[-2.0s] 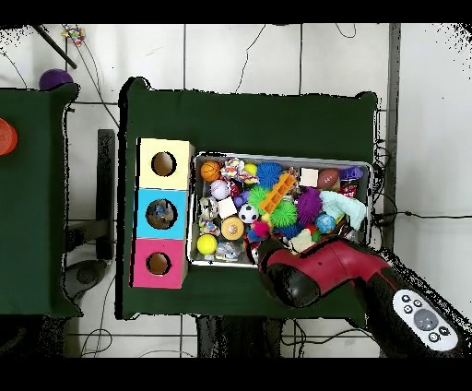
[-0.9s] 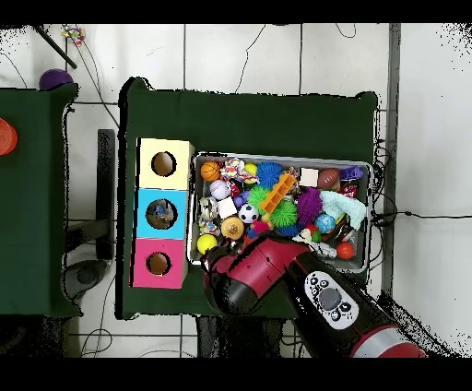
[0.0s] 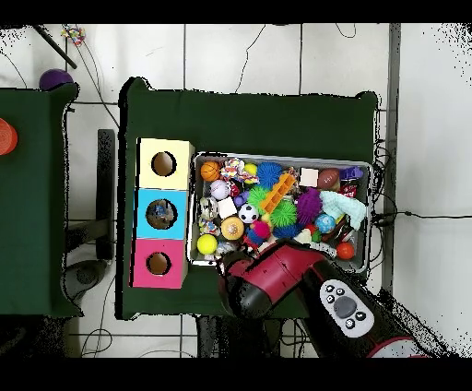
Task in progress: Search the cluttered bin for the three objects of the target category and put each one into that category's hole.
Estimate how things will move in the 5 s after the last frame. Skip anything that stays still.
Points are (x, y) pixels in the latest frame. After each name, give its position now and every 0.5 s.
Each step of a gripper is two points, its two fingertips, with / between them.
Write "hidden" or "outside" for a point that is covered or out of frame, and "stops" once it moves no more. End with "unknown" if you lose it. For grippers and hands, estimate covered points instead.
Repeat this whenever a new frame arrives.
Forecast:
robot gripper: (223, 257)/(240, 246) (221, 260)/(237, 249) (220, 263)/(237, 253) (222, 267)/(239, 258) (221, 268)/(237, 258) (219, 266)/(236, 256) (220, 263)/(238, 252) (219, 259)/(237, 249) (217, 257)/(233, 247) (218, 257)/(234, 247) (222, 257)/(239, 248)

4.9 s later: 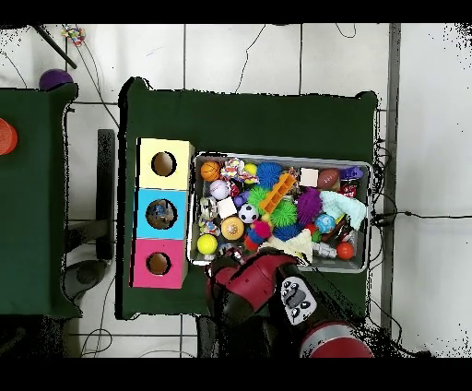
robot gripper: (219, 257)/(236, 248) (233, 259)/(251, 249) (265, 261)/(285, 254) (261, 284)/(281, 275) (248, 312)/(267, 302) (236, 337)/(255, 328) outside outside outside outside outside

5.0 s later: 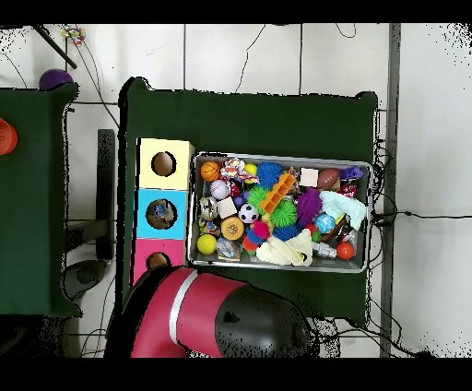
robot gripper: outside outside (215, 337)/(233, 328) (214, 326)/(231, 317) (210, 308)/(228, 298) (208, 286)/(227, 277) (226, 274)/(246, 267) (238, 273)/(258, 267) (228, 274)/(251, 271) (226, 271)/(250, 269) (228, 252)/(252, 251)

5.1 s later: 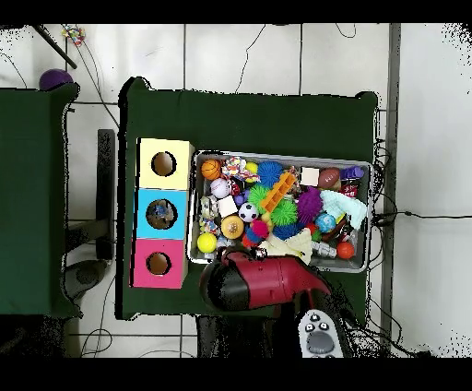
multicolored pom-pom ball: (257, 235) (257, 235) (257, 235) (257, 235) (257, 235) hidden (254, 237) (252, 242) (251, 245) (250, 248) (248, 249)
robot gripper: (229, 250)/(252, 249) (218, 234)/(241, 231) (195, 233)/(217, 226) (195, 233)/(217, 225) (218, 229)/(240, 224) (240, 229)/(262, 228) (241, 237)/(261, 239) (238, 244)/(260, 246) (238, 249)/(259, 250) (236, 252)/(258, 252) (234, 253)/(256, 254)

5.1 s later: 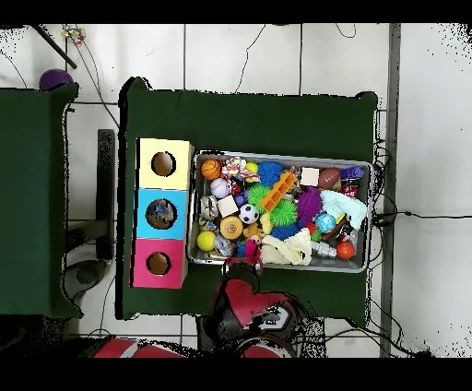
multicolored pom-pom ball: (248, 249) (243, 249) (237, 249) (236, 250) (233, 251) (232, 251) (232, 251) (232, 251) (232, 251) hidden hidden
robot gripper: (234, 253)/(256, 254) (229, 253)/(251, 254) (221, 254)/(244, 255) (218, 255)/(241, 257) (207, 261)/(230, 262) (200, 274)/(224, 274) (207, 268)/(232, 268) (212, 257)/(236, 257) (206, 244)/(230, 243) (184, 229)/(207, 226) (200, 226)/(223, 224)

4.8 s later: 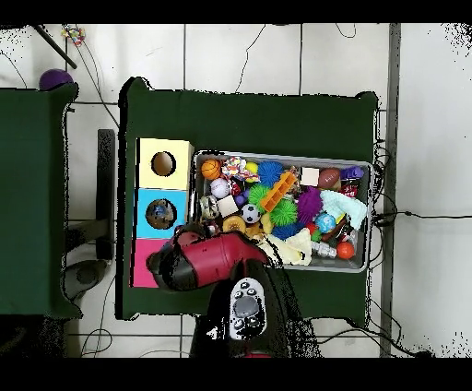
robot gripper: (188, 228)/(212, 225) (217, 223)/(240, 221) (257, 232)/(280, 232) (251, 243)/(275, 243) (233, 263)/(257, 263) (229, 277)/(253, 277) (226, 282)/(249, 282) (226, 276)/(249, 276) (226, 272)/(250, 273) (216, 267)/(240, 268) (200, 266)/(223, 266)

